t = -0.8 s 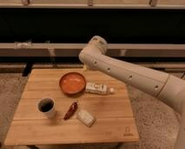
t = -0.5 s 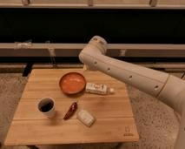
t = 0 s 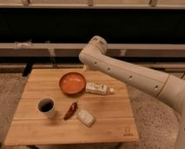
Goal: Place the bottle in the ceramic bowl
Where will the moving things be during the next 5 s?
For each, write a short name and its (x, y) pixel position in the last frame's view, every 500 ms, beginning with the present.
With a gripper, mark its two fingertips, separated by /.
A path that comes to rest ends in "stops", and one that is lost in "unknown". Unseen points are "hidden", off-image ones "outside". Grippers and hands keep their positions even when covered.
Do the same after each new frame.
robot's right gripper: (84, 71)/(104, 70) (84, 71)/(104, 70) (84, 71)/(104, 70) (85, 71)/(105, 70) (89, 78)/(106, 73) (93, 81)/(106, 73) (92, 91)/(102, 78) (91, 93)/(101, 80) (91, 94)/(100, 81) (92, 94)/(100, 81) (95, 92)/(99, 86)

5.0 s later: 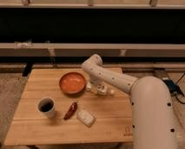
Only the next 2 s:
clear plastic bottle with white label: (99, 89) (93, 85) (87, 81) (79, 79) (73, 78)
robot's right gripper: (95, 92)/(99, 86) (97, 85)/(97, 84) (86, 80)/(87, 79) (77, 81)/(78, 78) (68, 85)/(73, 73)

